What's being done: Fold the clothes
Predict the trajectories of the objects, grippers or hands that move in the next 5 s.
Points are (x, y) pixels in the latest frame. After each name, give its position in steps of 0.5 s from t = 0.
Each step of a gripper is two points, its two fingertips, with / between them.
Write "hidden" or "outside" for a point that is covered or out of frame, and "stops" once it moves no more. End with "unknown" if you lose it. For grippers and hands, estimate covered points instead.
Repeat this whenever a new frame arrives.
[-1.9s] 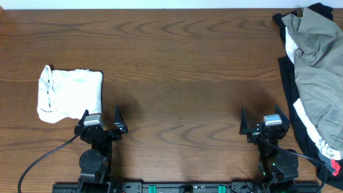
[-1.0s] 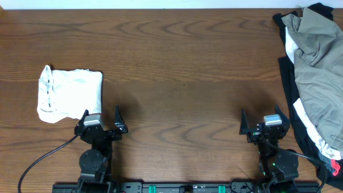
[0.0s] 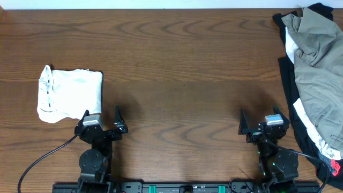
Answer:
khaki shorts: (320, 75) (320, 75) (320, 75) (320, 75) (320, 75) (320, 75) (320, 75) (320, 75) (320, 75) (320, 75) (319, 62)
robot's left gripper: (89, 111)/(117, 107) (85, 103)/(116, 99) (108, 95)/(137, 97) (110, 96)/(139, 99) stops
robot's right gripper: (242, 110)/(272, 105) (254, 106)/(287, 106) (262, 103)/(296, 107) (333, 122)/outside (338, 124)/outside (335, 131)/(342, 142) (313, 80)/(315, 81) (257, 77)/(261, 77) (333, 108)/outside (329, 134)/(336, 146) (328, 95)/(328, 95)

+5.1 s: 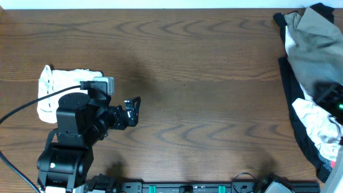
khaki shorts: (318, 59) (276, 70) (256, 74) (239, 78) (230, 81) (222, 84) (219, 84) (216, 84) (209, 89) (201, 93) (194, 91)
robot's left gripper: (112, 97)/(140, 99) (112, 97)/(140, 99) (112, 97)/(140, 99) (113, 96)/(140, 98) (114, 98)/(141, 100) (117, 105)/(143, 104) (117, 104)/(143, 104) (120, 105)/(140, 104) (132, 100)/(139, 100) (138, 104)/(146, 103) (138, 104)/(147, 103)
robot's right gripper: (315, 82)/(315, 82) (234, 83)/(234, 83) (201, 73)/(201, 73) (181, 79)/(187, 75) (201, 76)/(214, 71) (230, 113)/(248, 114) (221, 133)/(236, 134) (216, 130)/(216, 130) (196, 137)/(196, 137) (172, 121)/(172, 121) (155, 124)/(156, 124)

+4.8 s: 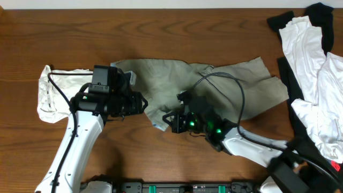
khaki shorts: (196, 91) (193, 92) (190, 96) (190, 96) (190, 96) (190, 97) (183, 102) (179, 103) (178, 103) (178, 103) (197, 94)
robot's left gripper: (139, 104)/(147, 103) (137, 107)/(147, 106) (135, 111)/(147, 109) (141, 142)/(158, 130) (146, 148)/(157, 131) (154, 147)/(163, 132) (148, 138)/(148, 138) (135, 134)/(135, 134) (135, 134)/(135, 133) (134, 133)/(135, 133) (127, 76)/(127, 76)
robot's right gripper: (163, 118)/(163, 118) (145, 124)/(158, 120) (169, 105)/(188, 100) (201, 102)/(224, 98) (204, 103)/(227, 99) (205, 104)/(228, 99) (221, 108)/(247, 109) (247, 122)/(273, 135) (246, 127)/(267, 143) (247, 134)/(247, 134) (278, 74)/(278, 74)

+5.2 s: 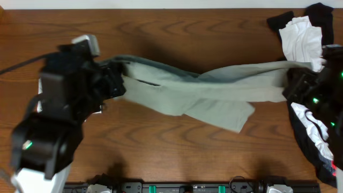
khaki shorts: (206, 90) (182, 90) (204, 46) (199, 58) (195, 70) (193, 83) (192, 85) (193, 81) (192, 77) (189, 72) (182, 67)
robot's left gripper: (117, 64)/(118, 64) (120, 46)/(121, 45) (146, 0)/outside (139, 47)/(140, 47) (145, 107)/(145, 107) (149, 135)/(150, 135) (141, 137)/(142, 136) (129, 101)/(130, 101) (128, 94)/(129, 94) (131, 79)/(131, 79) (120, 68)/(122, 66)
robot's right gripper: (292, 71)/(292, 71) (284, 57)/(284, 57) (307, 1)/(307, 1) (301, 61)/(301, 61) (278, 104)/(278, 104) (281, 104)/(281, 104) (287, 103)/(287, 103) (268, 67)/(268, 67) (251, 46)/(251, 46) (247, 38)/(247, 38) (237, 18)/(237, 18)

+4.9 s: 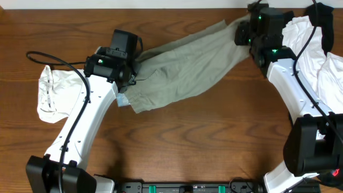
khaki shorts: (184, 68) (175, 65) (173, 65) (173, 65) (173, 65) (190, 77) (193, 80) stops
robot's left gripper: (124, 74)/(126, 71) (106, 68)/(109, 62) (105, 71)/(113, 60) (121, 87)/(132, 78) (132, 90)/(145, 83) (131, 93)/(144, 86) (131, 94)/(144, 87) stops
robot's right gripper: (241, 21)/(241, 21) (213, 43)/(236, 42) (216, 37)/(239, 34) (214, 46)/(235, 46) (210, 51)/(230, 51) (224, 84)/(247, 86) (229, 90)/(253, 92) (253, 81)/(276, 91) (245, 86)/(263, 95) (245, 79)/(263, 88) (245, 85)/(259, 94)

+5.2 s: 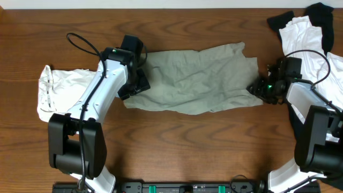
khaki shorts: (190, 80) (193, 81) (195, 82) (198, 84) (202, 88) (204, 91) (204, 91) (211, 90) (221, 89) (230, 88) (220, 88)
robot's left gripper: (130, 95)/(143, 89) (130, 95)/(143, 89) (130, 95)/(143, 90) (129, 95)/(143, 90) (129, 96)/(143, 91) (129, 96)/(143, 91) (129, 97)/(143, 92) (129, 97)/(143, 92) (129, 99)/(141, 95) (115, 92)/(128, 87) (99, 94)/(111, 88)
robot's right gripper: (248, 88)/(255, 92) (252, 88)/(252, 88) (258, 82)/(258, 82) (269, 93)/(269, 93) (274, 109)/(277, 110) (273, 93)/(279, 95) (261, 94)/(281, 103) (255, 88)/(266, 93) (252, 95)/(252, 95) (286, 73)/(286, 73) (225, 60)/(225, 60)

